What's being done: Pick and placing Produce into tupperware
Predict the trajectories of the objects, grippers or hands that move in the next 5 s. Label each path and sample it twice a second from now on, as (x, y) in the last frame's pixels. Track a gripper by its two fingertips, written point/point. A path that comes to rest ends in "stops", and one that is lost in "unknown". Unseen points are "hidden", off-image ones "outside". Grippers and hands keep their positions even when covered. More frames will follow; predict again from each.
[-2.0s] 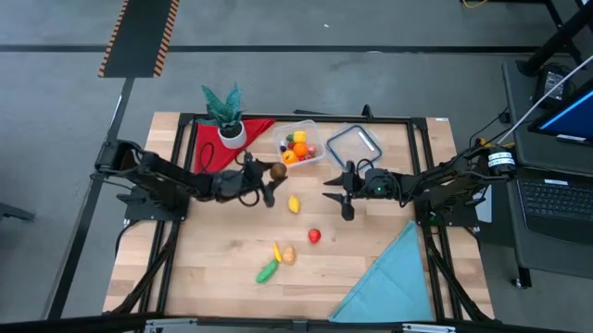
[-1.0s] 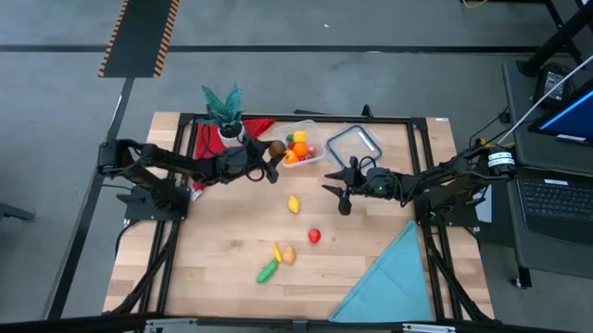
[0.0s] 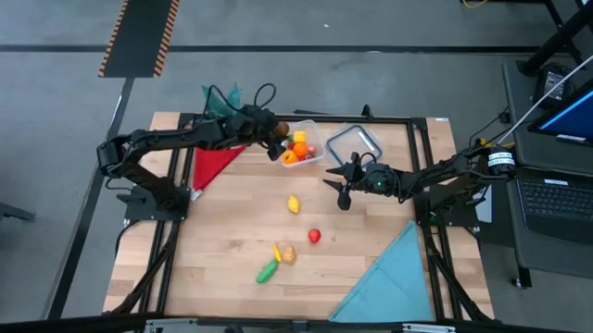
robot's left gripper: (281, 125)/(288, 136) (286, 129)/(292, 141) (293, 129)/(298, 141) (288, 132)/(293, 143) (287, 132)/(293, 144) (287, 125)/(292, 139) (266, 143)/(270, 159) (250, 167)/(252, 185) (248, 176)/(251, 194) (248, 188)/(248, 206) (246, 200)/(244, 218)
robot's right gripper: (323, 180)/(326, 171) (323, 180)/(326, 171) (323, 181)/(326, 172) (324, 182)/(326, 172) (324, 182)/(326, 172) (324, 182)/(326, 172) (324, 182)/(326, 173) (321, 182)/(323, 172) (313, 184)/(313, 173) (313, 197)/(311, 186) (322, 224)/(319, 207)

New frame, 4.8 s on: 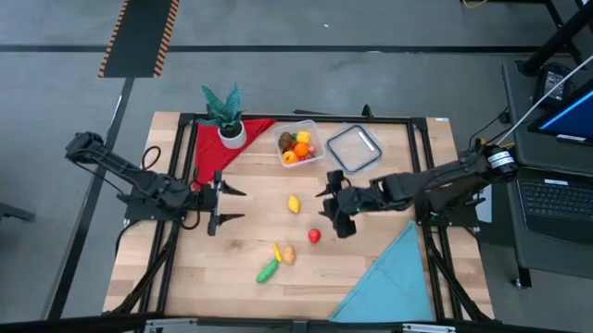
robot's left gripper: (247, 195)/(245, 214) (245, 206)/(241, 224) (242, 213)/(237, 232) stops
robot's right gripper: (319, 212)/(316, 197) (321, 235)/(317, 218) (318, 244)/(313, 229) (318, 246)/(312, 232) (317, 247)/(311, 233) (318, 244)/(312, 230) (317, 243)/(312, 229) (316, 243)/(310, 229) (319, 242)/(314, 228) stops

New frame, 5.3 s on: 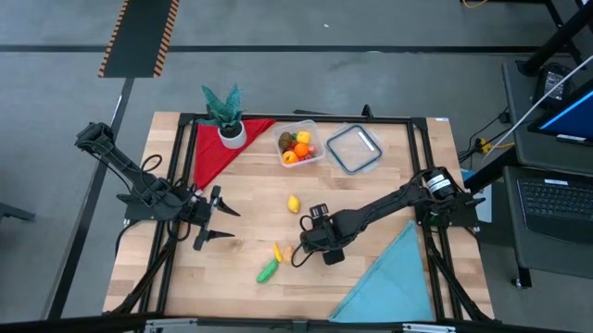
red strawberry: hidden hidden hidden (324, 198) (338, 192) (343, 187) (347, 170) (346, 165) (338, 153) (323, 134) (315, 129)
robot's left gripper: (240, 217)/(235, 235) (240, 217)/(235, 235) (240, 217)/(235, 235) (240, 217)/(235, 235) (241, 215)/(236, 234) (241, 213)/(236, 232) (241, 213)/(236, 232) (241, 213)/(237, 231) (241, 212)/(237, 230) (241, 211)/(237, 229) (240, 195)/(241, 213)
robot's right gripper: (320, 239)/(317, 229) (316, 236)/(315, 225) (314, 225)/(313, 214) (323, 206)/(324, 195) (334, 200)/(335, 189) (338, 193)/(339, 182) (341, 173)/(346, 163) (341, 172)/(346, 163) (333, 159)/(338, 150) (318, 139)/(323, 130) (305, 132)/(310, 123)

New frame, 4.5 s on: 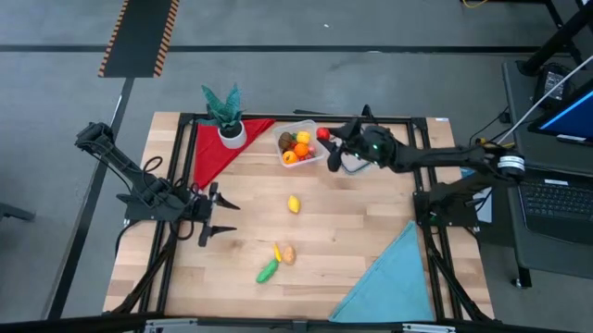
red strawberry: (323, 134) (315, 129) (307, 124) (307, 130) (307, 139) (308, 143) (310, 144) (310, 144) (311, 144) (313, 145) (315, 149)
robot's left gripper: (241, 211)/(237, 229) (240, 195)/(241, 213) (237, 181)/(242, 197) stops
robot's right gripper: (318, 139)/(323, 130) (305, 132)/(310, 123) (303, 130)/(307, 120) (305, 135)/(309, 126) (304, 145)/(308, 137) (305, 150)/(309, 142) (309, 150)/(313, 142) (307, 149)/(312, 140) (308, 150)/(313, 141) (308, 151)/(315, 138) (304, 149)/(310, 135)

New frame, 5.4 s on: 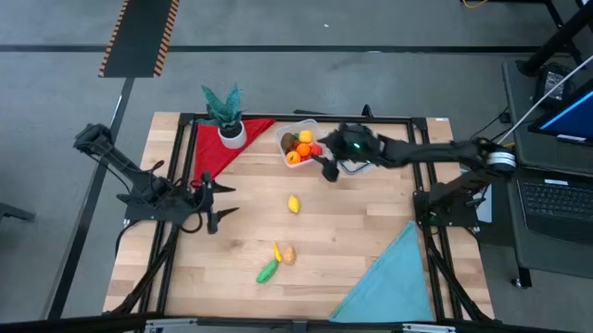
robot's left gripper: (237, 190)/(240, 207) (237, 210)/(235, 227) (238, 212)/(236, 229) (241, 220)/(238, 237) (241, 240)/(238, 259) (246, 254)/(251, 271) (253, 257)/(262, 272) (262, 262)/(271, 277) (264, 266)/(273, 281) (267, 262)/(276, 277) (263, 261)/(273, 275)
robot's right gripper: (311, 157)/(317, 141) (325, 186)/(327, 168) (326, 187)/(328, 170) (326, 187)/(328, 170) (326, 187)/(328, 170) (326, 188)/(328, 170) (328, 190)/(330, 173) stops

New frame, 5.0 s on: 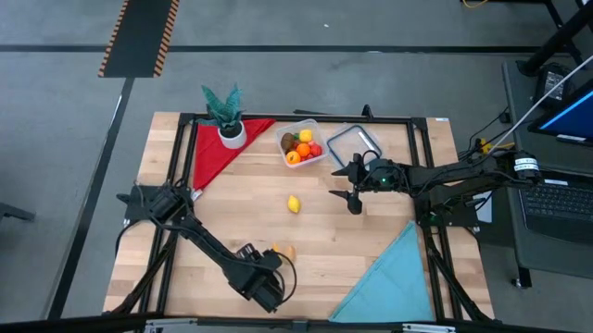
green cucumber: hidden hidden hidden hidden (263, 247) (258, 246) (255, 244) (256, 243) (256, 223) (257, 201) (262, 177)
robot's left gripper: (263, 261)/(273, 275) (264, 261)/(273, 274) (266, 264)/(271, 271) (265, 263)/(269, 269) (260, 251)/(264, 257) (256, 241)/(259, 248) (257, 249)/(259, 257) (260, 243)/(261, 250) (257, 223)/(257, 230) (261, 200)/(262, 207) (266, 174)/(269, 180)
robot's right gripper: (329, 192)/(331, 175) (329, 192)/(331, 175) (331, 193)/(333, 177) (331, 193)/(333, 177) (332, 194)/(334, 178) (332, 196)/(334, 180) (332, 204)/(333, 187) (333, 207)/(333, 191) (332, 207)/(332, 190) (329, 185)/(335, 169) (331, 176)/(339, 161)

